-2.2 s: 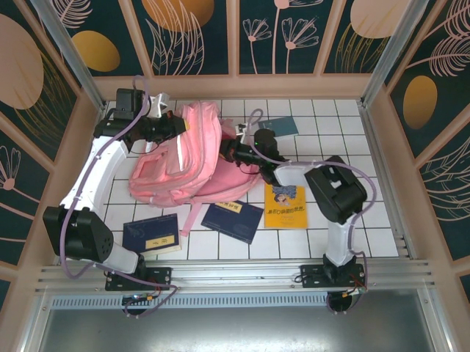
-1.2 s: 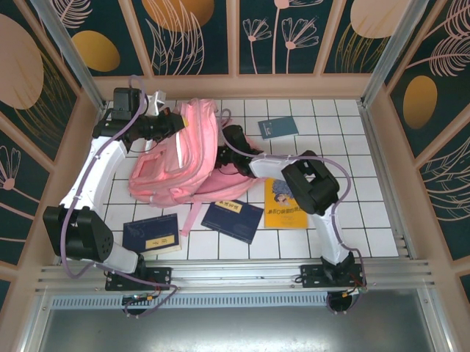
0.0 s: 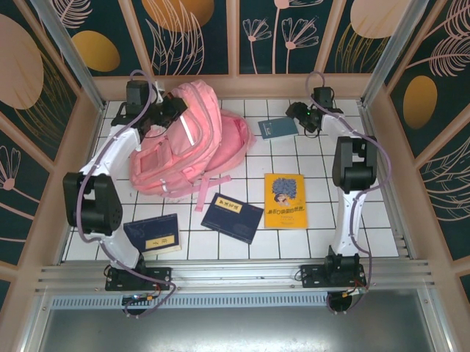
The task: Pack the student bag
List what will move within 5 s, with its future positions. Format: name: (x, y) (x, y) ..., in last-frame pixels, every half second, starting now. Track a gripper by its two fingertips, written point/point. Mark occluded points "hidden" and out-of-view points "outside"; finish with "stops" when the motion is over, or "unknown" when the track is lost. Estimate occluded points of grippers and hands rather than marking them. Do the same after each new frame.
pink backpack: (189, 143) (189, 142) (189, 144) (185, 146) (183, 145) (180, 144) (178, 144) (174, 144) (170, 145) stops
small teal book: (278, 128) (277, 128) (264, 131) (253, 136) (249, 138) (247, 139) stops
robot's left gripper: (185, 106)/(185, 106) (195, 106)/(195, 106) (201, 109)/(201, 109) (202, 113)/(202, 112) (202, 119)/(202, 119) (200, 118)/(200, 118) (186, 110)/(186, 110) (176, 105)/(176, 105) (160, 99)/(167, 94) (226, 117)/(238, 114) (227, 143)/(240, 138)
robot's right gripper: (290, 113)/(302, 122) (284, 116)/(295, 126) (273, 119)/(282, 128) (267, 124)/(271, 135) (259, 127)/(260, 139) (248, 130)/(253, 140) (258, 131)/(269, 138) (257, 136)/(270, 142) stops

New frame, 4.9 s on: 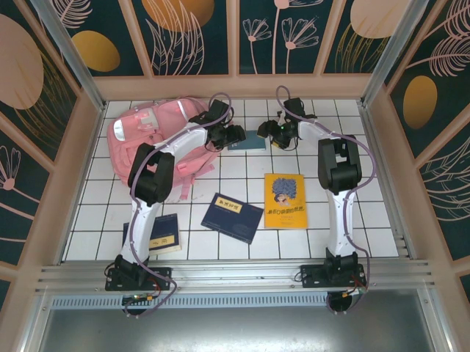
pink backpack: (168, 144) (167, 143) (165, 142) (163, 142) (160, 140) (155, 139) (154, 139) (160, 140) (171, 141) stops
small teal book: (246, 140) (246, 140) (242, 139) (239, 138) (236, 137) (232, 138) (231, 139) (237, 138) (249, 137) (252, 134) (252, 134)
robot's left gripper: (227, 143)/(240, 138) (223, 142)/(236, 137) (226, 140)/(237, 135) (227, 140)/(236, 135) (224, 138)/(234, 133) (212, 135)/(225, 129) (211, 136)/(226, 131) (220, 138)/(235, 133) (230, 140)/(245, 135) stops
robot's right gripper: (259, 136)/(270, 143) (255, 136)/(266, 144) (250, 135)/(260, 144) (253, 130)/(257, 141) (250, 131)/(253, 140) (243, 137)/(251, 145) (242, 138)/(251, 145) (255, 141)/(263, 150) (258, 139)/(267, 148) (257, 136)/(263, 145) (267, 114)/(277, 119)

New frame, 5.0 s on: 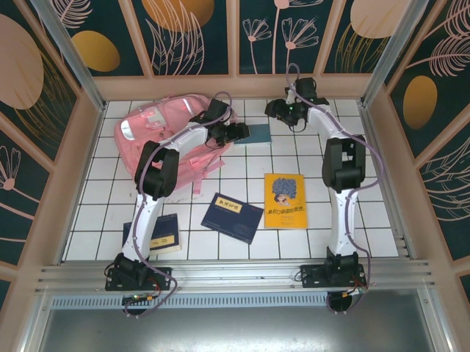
pink backpack: (173, 142) (173, 142) (173, 141) (173, 141) (173, 141) (173, 142) (174, 144) (175, 144) (177, 144) (178, 143) (186, 148)
small teal book: (252, 134) (252, 134) (251, 134) (250, 133) (249, 131) (256, 132) (262, 136) (259, 138) (258, 138) (257, 139) (271, 140)
robot's left gripper: (231, 140)/(245, 135) (231, 139)/(245, 134) (232, 138)/(246, 133) (232, 138)/(246, 133) (232, 138)/(246, 133) (228, 142)/(244, 137) (194, 108)/(217, 99) (187, 126)/(204, 117) (196, 126)/(203, 122) (201, 125)/(201, 125) (198, 123)/(198, 123)
robot's right gripper: (267, 113)/(277, 119) (266, 125)/(277, 131) (258, 128)/(269, 134) (260, 127)/(266, 137) (252, 124)/(256, 133) (259, 132)/(261, 134) (269, 136)/(271, 138) (262, 138)/(264, 139) (262, 138)/(264, 140) (261, 138)/(263, 140) (270, 141)/(272, 143)

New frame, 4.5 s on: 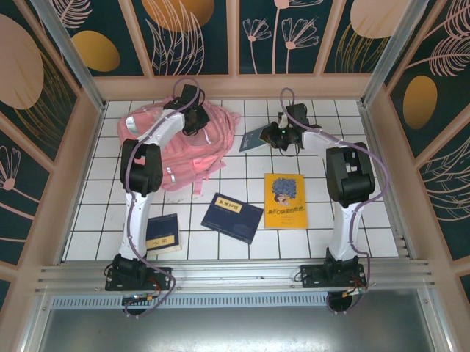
pink backpack: (178, 143) (186, 148) (193, 153) (197, 154) (202, 155) (202, 154) (202, 154) (193, 146) (185, 144) stops
small teal book: (257, 139) (271, 140) (279, 142) (258, 146) (233, 149) hidden hidden hidden hidden hidden hidden
robot's left gripper: (201, 125)/(201, 125) (198, 123)/(198, 123) (198, 127)/(198, 127) (193, 125)/(194, 125) (194, 122)/(195, 122) (195, 122)/(196, 122) (194, 121)/(194, 121) (179, 118)/(179, 118) (170, 111)/(179, 107) (243, 163)/(251, 162) (253, 184)/(263, 181)
robot's right gripper: (261, 138)/(263, 140) (270, 141)/(272, 143) (285, 141)/(288, 142) (273, 149)/(275, 150) (234, 150)/(235, 151) (198, 145)/(200, 146) (196, 138)/(205, 145) (236, 132)/(246, 139) (279, 155)/(294, 163) (299, 186)/(311, 198) (297, 189)/(309, 200)

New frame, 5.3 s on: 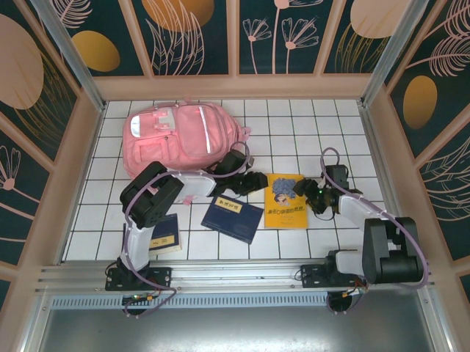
yellow illustrated book: (285, 201) (285, 199) (283, 194) (283, 188) (283, 181) (283, 174) (284, 170) (285, 166) (287, 162) (288, 159) (289, 158)
robot's left gripper: (258, 189)/(267, 185) (265, 186)/(273, 181) (266, 185)/(273, 180) (267, 186)/(274, 181) (265, 187)/(273, 183) (261, 180)/(267, 175) (266, 170)/(266, 166) (265, 166)/(265, 164) (269, 165)/(269, 163) (268, 164)/(268, 162) (268, 168)/(268, 166)
robot's right gripper: (295, 190)/(306, 201) (295, 190)/(301, 198) (286, 178)/(291, 185) (277, 179)/(285, 188) (286, 185)/(288, 186) (289, 162)/(291, 163) (291, 149)/(292, 152) (291, 138)/(300, 153) (294, 152)/(307, 169) (294, 157)/(300, 175) (297, 154)/(297, 159)

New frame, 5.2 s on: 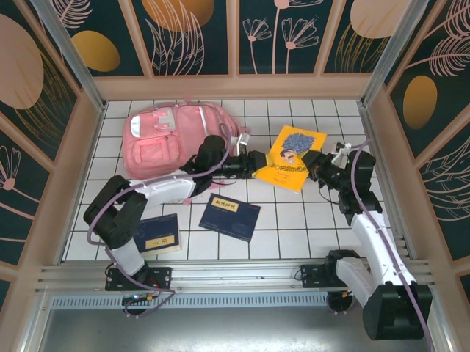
pink backpack: (183, 147) (183, 147) (183, 147) (183, 147) (184, 146) (196, 144) (241, 136) (241, 148) (241, 149) (240, 145) (242, 141)
yellow illustrated book: (290, 158) (303, 163) (300, 171) (298, 172) (296, 172) (297, 171) (306, 164) (326, 162) (327, 141) (284, 145) hidden
robot's left gripper: (267, 166)/(271, 162) (231, 117)/(257, 110) (200, 128)/(222, 122) (202, 133)/(222, 128) (207, 133)/(213, 132) (210, 120)/(211, 120) (231, 107)/(231, 108) (232, 113)/(233, 113) (238, 114)/(238, 114) (234, 107)/(235, 107) (238, 108)/(238, 108)
robot's right gripper: (300, 155)/(301, 158) (310, 159)/(312, 162) (307, 167)/(309, 170) (305, 168)/(306, 170) (301, 169)/(303, 172) (303, 167)/(304, 169) (312, 159)/(314, 161) (328, 160)/(331, 162) (342, 139)/(345, 142) (290, 144)/(290, 147) (259, 133)/(260, 136)

